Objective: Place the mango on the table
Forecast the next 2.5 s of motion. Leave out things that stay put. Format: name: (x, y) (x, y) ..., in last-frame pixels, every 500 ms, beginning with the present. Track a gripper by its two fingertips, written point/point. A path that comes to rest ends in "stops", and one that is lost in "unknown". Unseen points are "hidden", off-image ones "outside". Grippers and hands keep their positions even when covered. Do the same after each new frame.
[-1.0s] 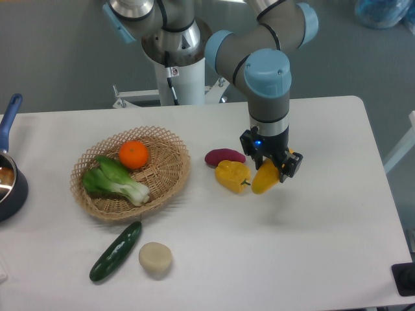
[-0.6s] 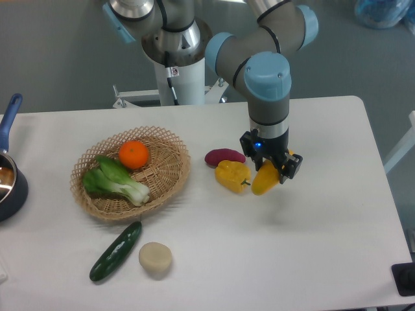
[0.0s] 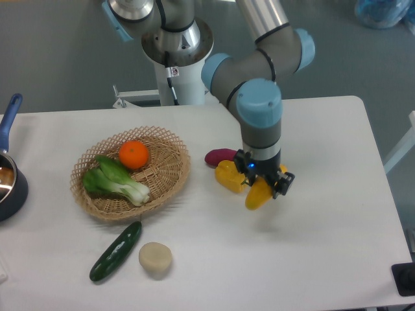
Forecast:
yellow mango: (265, 187) (244, 211) (244, 232) (242, 231) stops
gripper: (276, 195)/(254, 184) (252, 218)/(231, 208) (245, 236)/(213, 225) (266, 210)/(231, 203) (296, 179)/(260, 169) (295, 168)/(264, 154)

